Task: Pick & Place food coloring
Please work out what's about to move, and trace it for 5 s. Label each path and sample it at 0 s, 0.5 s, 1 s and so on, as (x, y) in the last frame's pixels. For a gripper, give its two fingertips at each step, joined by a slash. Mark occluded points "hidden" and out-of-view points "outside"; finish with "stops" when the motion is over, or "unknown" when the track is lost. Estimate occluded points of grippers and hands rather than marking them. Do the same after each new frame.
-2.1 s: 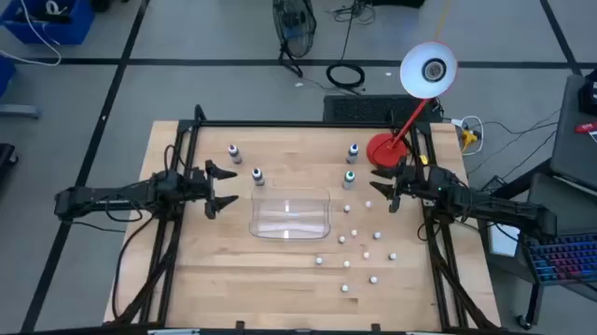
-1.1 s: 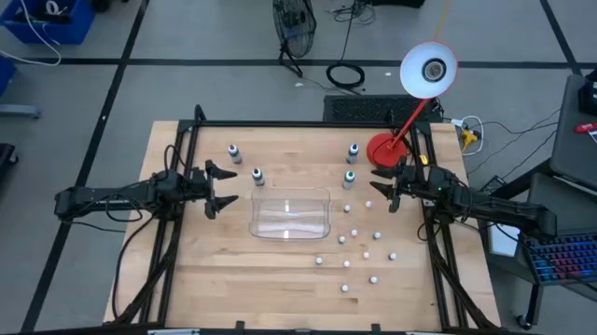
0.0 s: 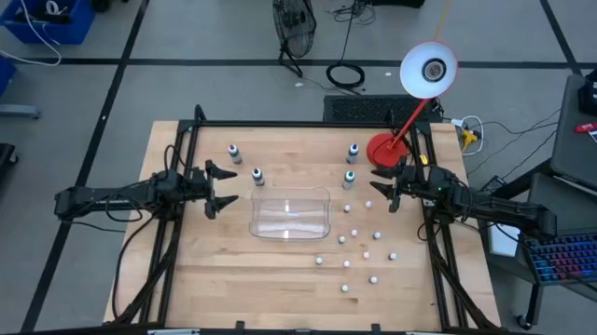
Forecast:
robot's right gripper: (370, 182)/(372, 173) (370, 182)/(372, 173) (370, 182)/(372, 173) (370, 182)/(372, 173) (370, 181)/(372, 173) (372, 176)/(372, 171) (373, 188)/(373, 184) (375, 194)/(382, 188) (368, 203)/(375, 196) (363, 205)/(370, 199) (364, 204)/(371, 199)

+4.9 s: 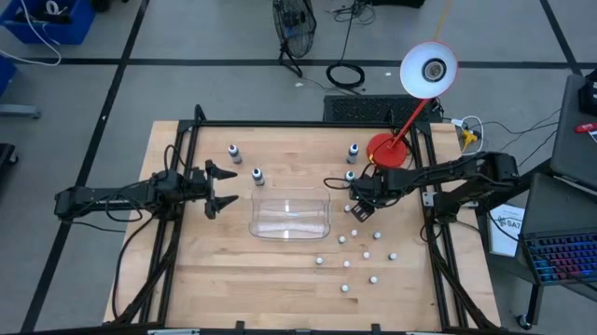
robot's right gripper: (364, 205)/(371, 199) (363, 204)/(369, 199) (365, 206)/(367, 204) (341, 201)/(342, 198) (289, 192)/(290, 188) (286, 211)/(286, 208) (304, 222)/(305, 219) (303, 227)/(304, 219) (319, 223)/(322, 214) (364, 237)/(371, 230) (390, 250)/(398, 245)

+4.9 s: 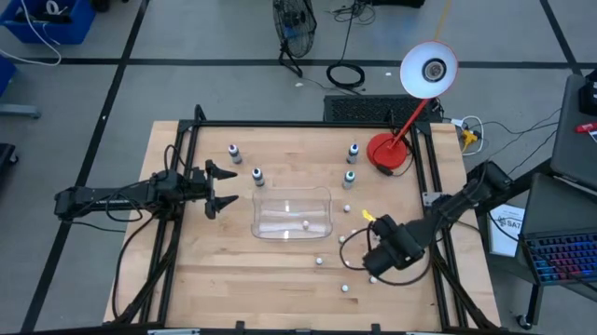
robot's right gripper: (390, 249)/(398, 243) (394, 254)/(401, 249) (390, 258)/(397, 253) (389, 259)/(395, 254) (389, 254)/(391, 252) (378, 249)/(381, 247) (324, 212)/(325, 208) (298, 218)/(297, 215) (298, 213)/(296, 210) (310, 216)/(307, 214) (307, 210)/(304, 208)

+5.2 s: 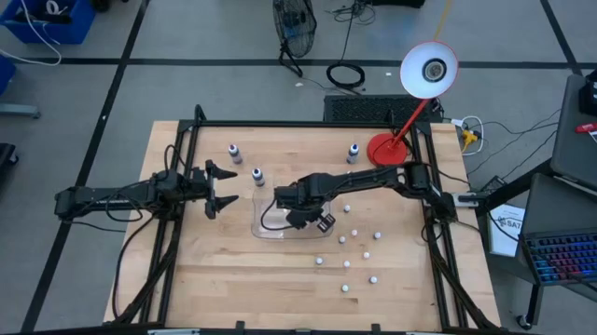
robot's right gripper: (306, 213)/(304, 210) (306, 216)/(303, 212) (304, 208)/(298, 200) (310, 205)/(312, 194) (362, 223)/(368, 215) (352, 210)/(358, 203) (344, 206)/(349, 199) stops

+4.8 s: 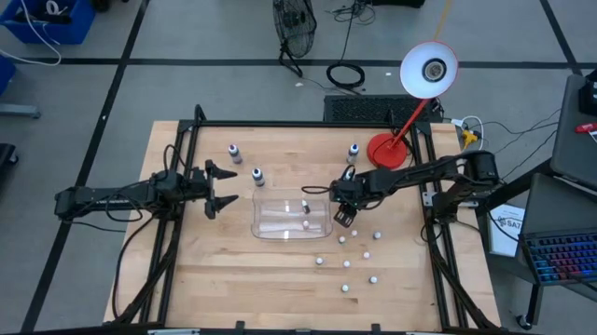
robot's right gripper: (343, 208)/(347, 201) (343, 208)/(348, 201) (343, 208)/(348, 201) (344, 208)/(348, 201) (344, 208)/(349, 201) (343, 211)/(348, 205) (343, 211)/(347, 204) (343, 207)/(344, 204) (329, 199)/(330, 196) (293, 197)/(293, 193) (278, 213)/(278, 210)

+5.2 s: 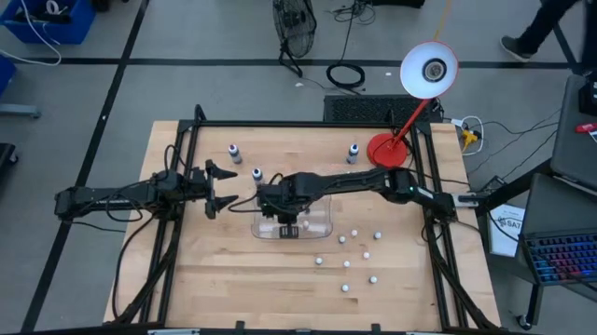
robot's right gripper: (283, 218)/(283, 215) (290, 221)/(291, 218) (290, 223)/(290, 215) (287, 218)/(288, 209) (334, 226)/(339, 217) (375, 235)/(383, 227) (375, 235)/(382, 229) stops

